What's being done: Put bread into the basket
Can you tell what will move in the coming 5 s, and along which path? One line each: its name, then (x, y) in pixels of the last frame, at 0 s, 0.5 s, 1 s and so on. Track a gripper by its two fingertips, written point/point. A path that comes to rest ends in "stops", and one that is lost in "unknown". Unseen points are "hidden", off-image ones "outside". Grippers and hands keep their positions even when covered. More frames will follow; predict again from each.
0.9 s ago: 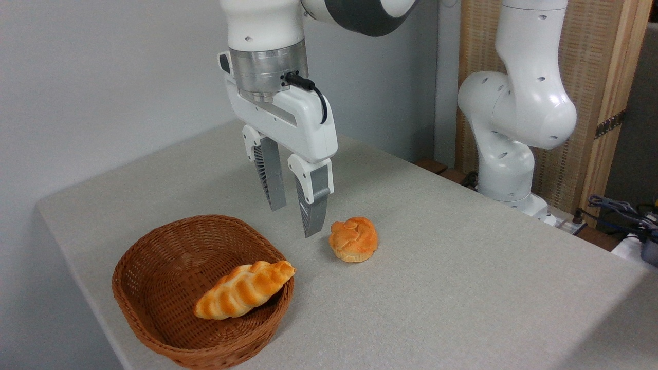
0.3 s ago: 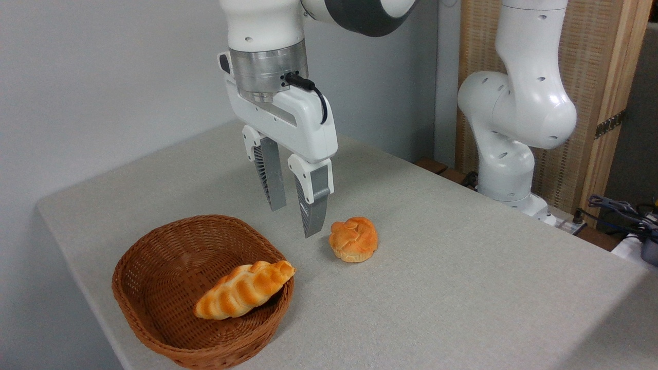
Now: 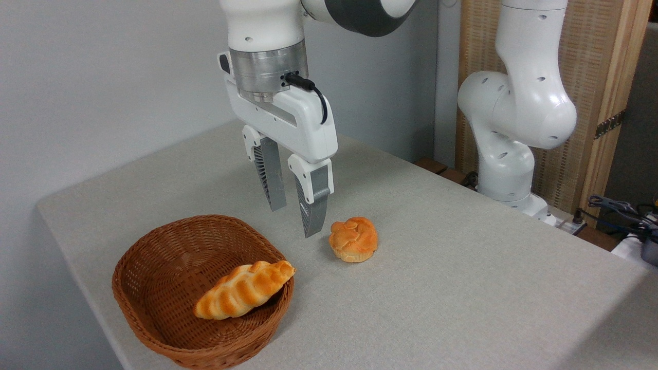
robot gripper: (279, 209)/(311, 235) (279, 209)/(311, 235) (279, 209)/(312, 235) (282, 209)/(316, 236) (300, 211)/(334, 236) (328, 213)/(361, 237) (350, 220)/(381, 240) (340, 224)/(367, 244) (342, 228)/(369, 249) (344, 229)/(365, 245) (334, 226)/(351, 238)

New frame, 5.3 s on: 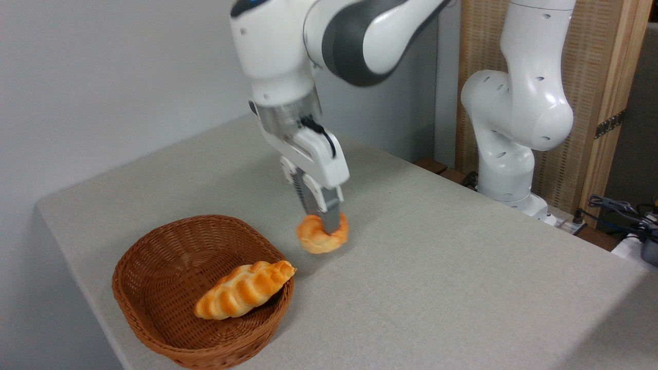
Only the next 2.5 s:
round bread roll: (323, 232) (290, 245) (258, 257) (239, 261) (217, 267) (184, 283)
robot gripper: (316, 220)/(332, 232) (281, 230)/(299, 248) (246, 241)/(266, 264) (220, 244)/(243, 272) (215, 240)/(242, 270) (218, 240)/(248, 270)

